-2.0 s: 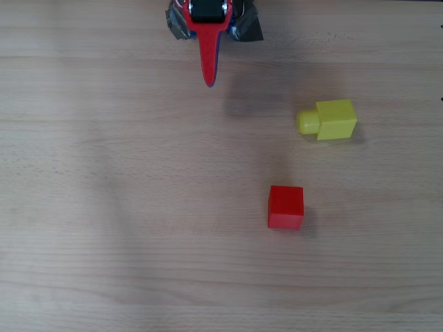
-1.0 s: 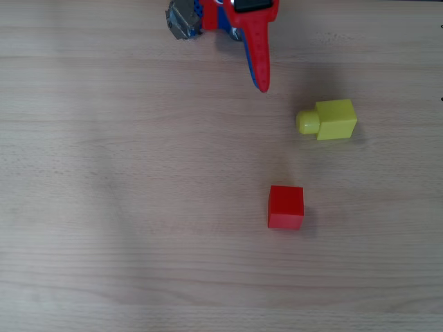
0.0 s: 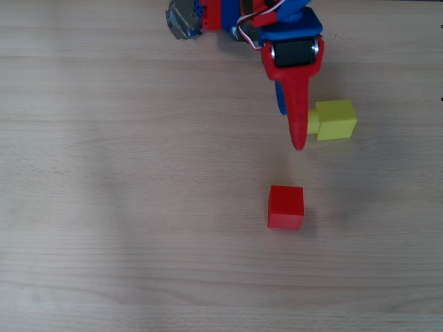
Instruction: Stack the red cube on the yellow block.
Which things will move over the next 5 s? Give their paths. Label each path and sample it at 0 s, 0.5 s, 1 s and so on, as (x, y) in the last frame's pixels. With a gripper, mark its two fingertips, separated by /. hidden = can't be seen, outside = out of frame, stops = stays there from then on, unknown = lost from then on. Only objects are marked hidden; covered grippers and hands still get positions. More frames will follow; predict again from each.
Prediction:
red cube: (286, 207) (284, 201) (283, 195) (281, 186) (284, 170) (326, 138) (342, 104) (341, 96) (340, 87) (339, 89) (338, 93)
red and blue gripper: (299, 149)/(284, 113) (296, 173)/(284, 137) (292, 198)/(283, 160) (289, 208)/(283, 173) (293, 192)/(287, 157) (338, 158)/(324, 124) (358, 122)/(339, 91) (357, 114)/(338, 83) (355, 105)/(337, 76) (354, 106)/(336, 76) (354, 110)/(336, 80)

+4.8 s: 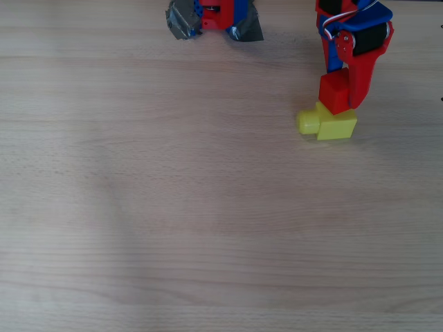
red cube: (338, 91) (338, 96) (337, 95) (341, 98) stops
red and blue gripper: (354, 108)/(335, 78) (354, 111)/(336, 80) (353, 111)/(334, 79) (364, 106)/(342, 76) (368, 84)/(347, 61) (373, 63)/(353, 45) (295, 54)/(288, 50) (236, 58)/(237, 60) (217, 76)/(218, 77) (213, 80)/(214, 82) (211, 81)/(213, 82)

